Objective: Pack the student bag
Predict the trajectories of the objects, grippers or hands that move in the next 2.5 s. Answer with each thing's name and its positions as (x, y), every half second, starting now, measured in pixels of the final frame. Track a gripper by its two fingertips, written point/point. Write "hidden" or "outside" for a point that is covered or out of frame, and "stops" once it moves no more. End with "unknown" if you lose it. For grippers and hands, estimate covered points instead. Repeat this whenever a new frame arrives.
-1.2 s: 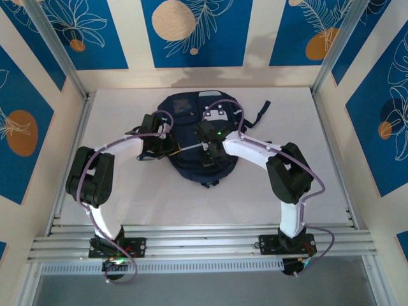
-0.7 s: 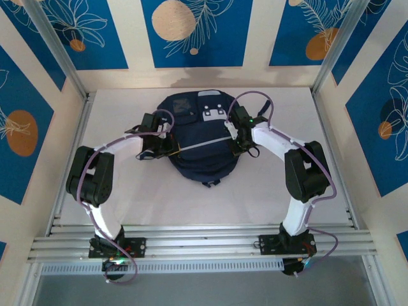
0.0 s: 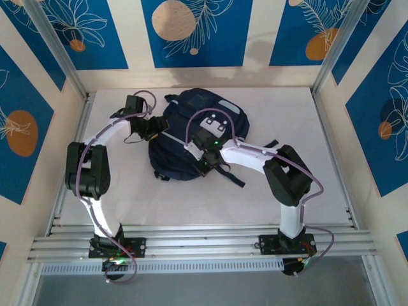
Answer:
robot's left gripper: (158, 134)/(167, 128) (163, 162)/(171, 154) (163, 159)/(171, 152) (150, 149)/(162, 143) (121, 148)/(139, 146) (115, 156)/(136, 154)
robot's right gripper: (201, 167)/(201, 167) (198, 168)/(198, 168) (216, 151)/(217, 151) (225, 148)/(243, 143) (248, 148)/(268, 144) (257, 143)/(278, 142)

